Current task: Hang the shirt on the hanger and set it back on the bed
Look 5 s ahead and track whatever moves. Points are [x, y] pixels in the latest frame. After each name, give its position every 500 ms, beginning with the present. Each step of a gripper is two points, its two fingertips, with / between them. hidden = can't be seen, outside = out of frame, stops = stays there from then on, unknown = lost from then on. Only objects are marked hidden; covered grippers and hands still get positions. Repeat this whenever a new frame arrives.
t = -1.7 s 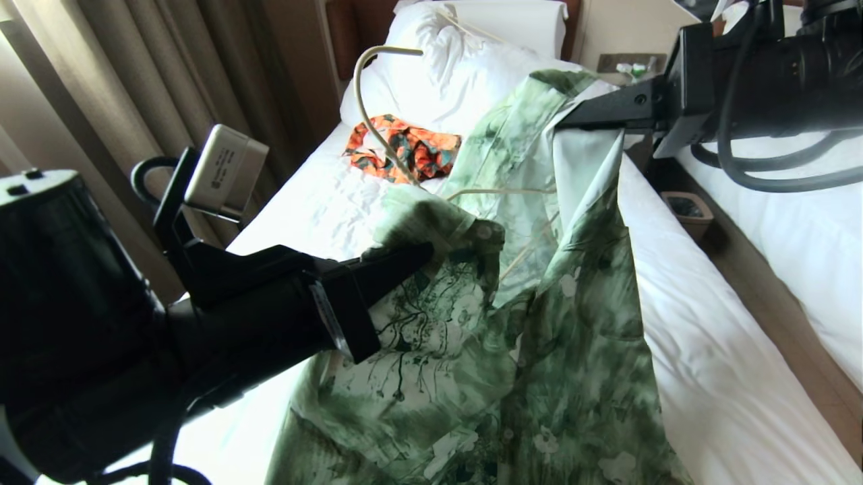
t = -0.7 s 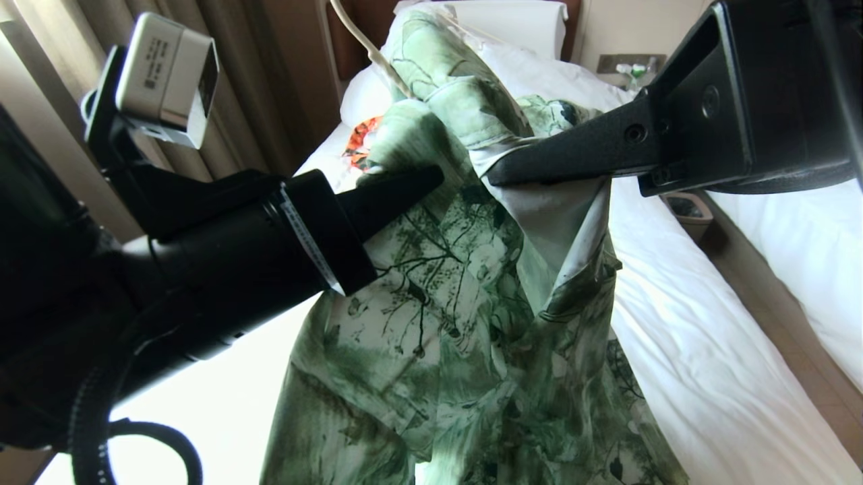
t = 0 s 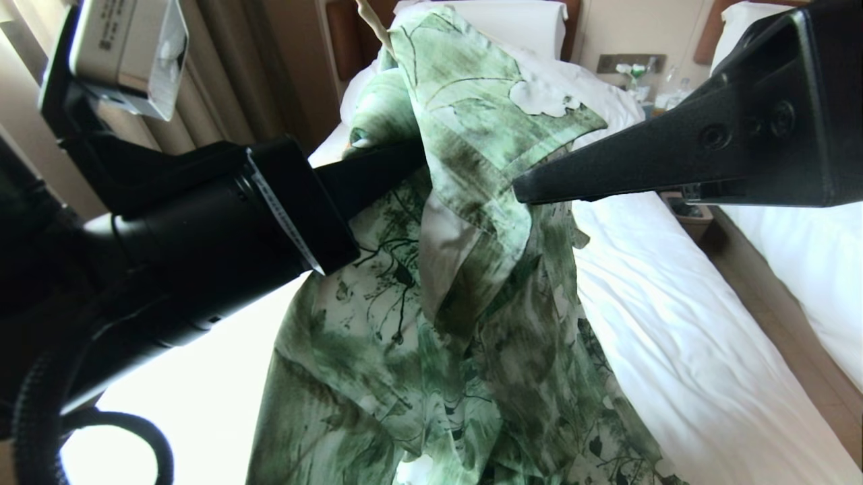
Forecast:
green floral shirt: [456, 283] [462, 300] [477, 317] [495, 333] [499, 344] [498, 342] [493, 339] [482, 338] [471, 337] [453, 334] [428, 327]
beige wire hanger: [431, 124] [450, 149] [480, 181] [513, 207] [526, 214] [523, 208] [516, 199] [503, 190] [490, 182] [486, 179] [494, 183]
robot's left gripper: [425, 152]/[429, 151] [433, 163]/[438, 162] [473, 201]/[479, 201] [522, 244]/[528, 245] [524, 247]/[530, 248] [519, 238]/[524, 239] [514, 229]/[519, 229] [506, 220]/[512, 221] [491, 206]/[496, 206] [450, 208]/[513, 212] [395, 202]/[466, 206]
robot's right gripper: [507, 184]/[517, 190] outside/[621, 61] [623, 60]/[623, 60] [589, 88]/[590, 87] [544, 123]/[585, 96] [471, 142]/[544, 99] [424, 148]/[492, 112] [427, 120]/[432, 118] [432, 103]/[437, 101] [436, 98]/[441, 96] [459, 78]/[463, 77]

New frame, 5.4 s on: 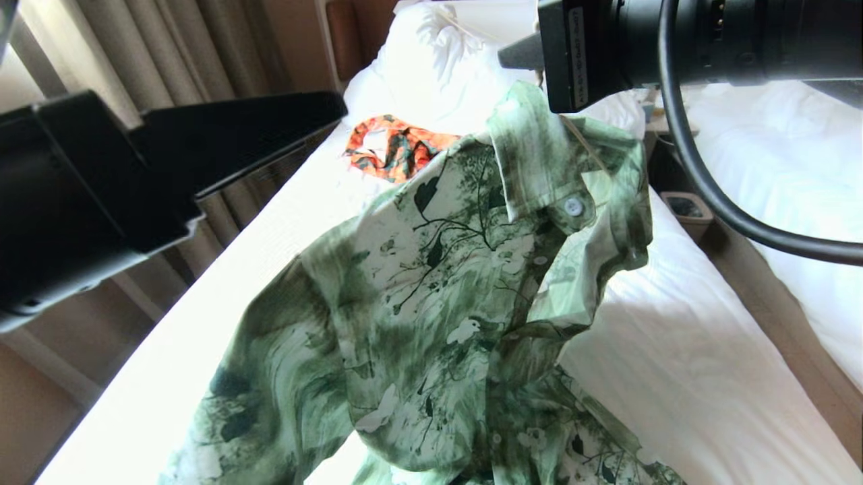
green floral shirt: [434, 310] [425, 287] [479, 263] [505, 242] [499, 226] [505, 223] [517, 222] [552, 226] [557, 235] stops
beige wire hanger: [499, 159] [503, 124] [553, 100] [564, 76] [573, 63] [579, 68] [590, 68] [614, 76] [607, 90] stops
robot's left gripper: [299, 138]/[346, 115] [221, 120]/[222, 120] [71, 100]/[71, 100] [41, 154]/[41, 154] [42, 157]/[43, 156] [58, 172]/[58, 172] [156, 179]/[157, 179] [272, 207]/[304, 218] [358, 205]/[417, 226] [390, 224]/[458, 252] [420, 235]/[432, 240]
robot's right gripper: [490, 49]/[494, 48] [505, 1]/[509, 0] outside outside outside outside outside outside [599, 3]/[603, 1] stops

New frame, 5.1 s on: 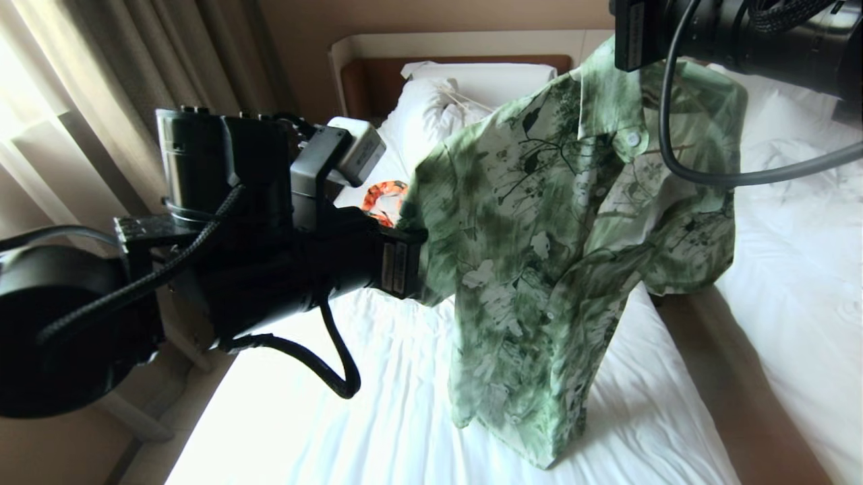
green floral shirt: [557, 238] [551, 236] [550, 233] [550, 232] [554, 211] [558, 189] [563, 181] [567, 180] [572, 178] stops
beige wire hanger: [607, 93] [607, 89] [604, 95] [604, 97] [605, 73] [606, 46] [610, 36] [614, 34] [619, 32] [622, 28] [625, 23]
robot's left gripper: [422, 235]/[424, 236] [398, 245]/[399, 245] [371, 265]/[372, 265] [349, 240]/[376, 248] [221, 238]/[286, 252] [79, 273]/[125, 273] [18, 292]/[20, 292] [0, 293]/[2, 293] outside stops

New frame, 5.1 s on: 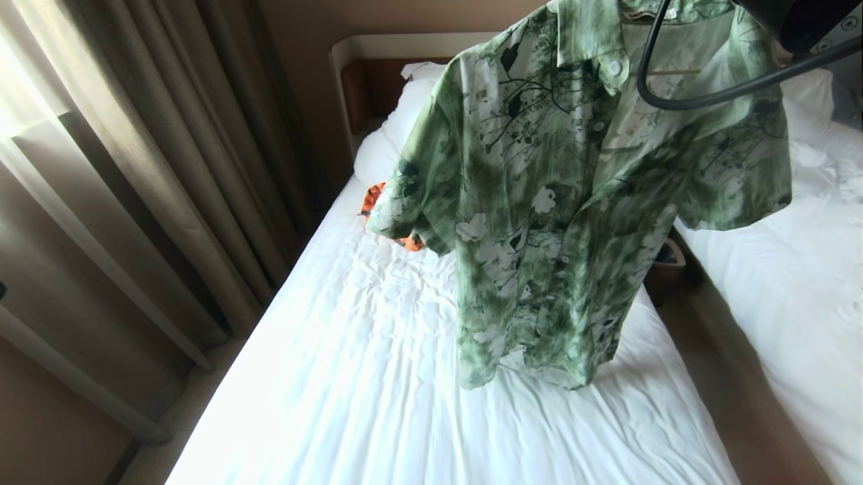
green floral shirt: [576, 175] [589, 171] [582, 178] [563, 187] [512, 209] [481, 243] stops
beige wire hanger: [626, 23] [643, 18] [633, 35] [604, 56] [550, 89] [516, 116] [510, 121] [516, 119] stops
robot's left gripper: outside outside outside [113, 196]/[115, 196] [312, 152]/[314, 152] [446, 154]/[448, 153] [498, 171]/[499, 171] [481, 159]/[483, 159] [461, 152]/[518, 145] [447, 136]/[525, 123] [466, 119]/[534, 105]
robot's right gripper: outside outside outside outside outside [530, 0]/outside [524, 7]/[528, 7] [529, 0]/[532, 0] stops

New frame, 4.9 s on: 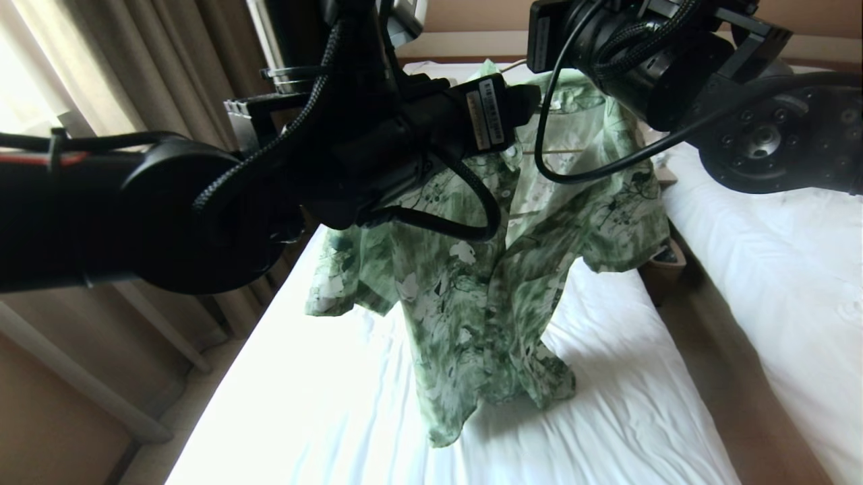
green floral shirt: [487, 243] [484, 240] [477, 240] [468, 240] [448, 243] [477, 283] [506, 324] [530, 357] stops
beige wire hanger: [518, 117] [519, 115] [518, 119] [505, 131] [488, 140] [480, 172] [472, 205] [479, 247] [535, 315] [544, 335] [542, 334]
robot's left gripper: [454, 117]/[539, 98] [483, 119]/[499, 116] [441, 109]/[443, 108] [323, 144]/[325, 143] [281, 197]/[283, 197] [267, 218]/[304, 212] [145, 266]/[147, 266] [27, 297]/[28, 297] [12, 304]/[14, 303] [10, 305]/[12, 305] [26, 304]/[28, 303]
robot's right gripper: [531, 1]/[535, 1] outside [533, 6]/[537, 6] [517, 31]/[521, 30] [507, 48]/[511, 47] [489, 64]/[492, 63] [472, 120]/[475, 120] [499, 195]/[502, 195] [539, 250]/[541, 250] [532, 284]/[555, 274] [544, 292]/[572, 279]

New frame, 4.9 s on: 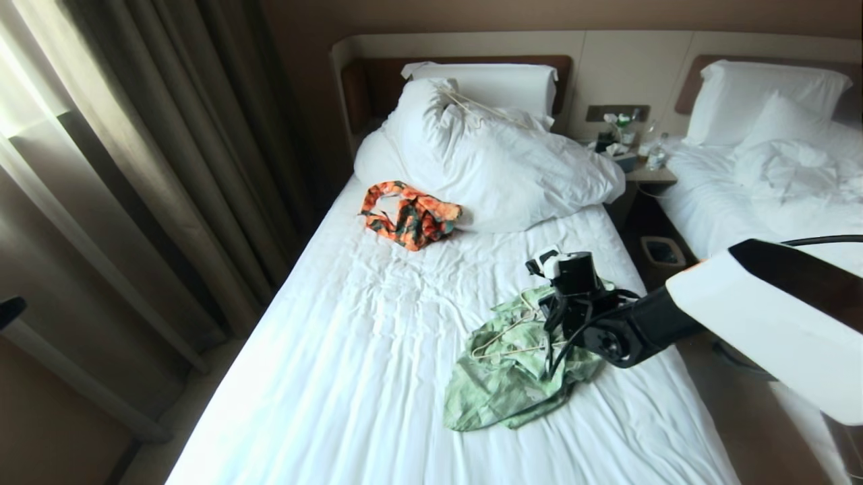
robot's left gripper: [17, 305]/[19, 305] [67, 304]/[68, 304] outside outside outside outside stops
robot's right gripper: [534, 296]/[567, 281] [604, 255]/[605, 255] [834, 170]/[836, 170] outside outside outside outside outside outside stops

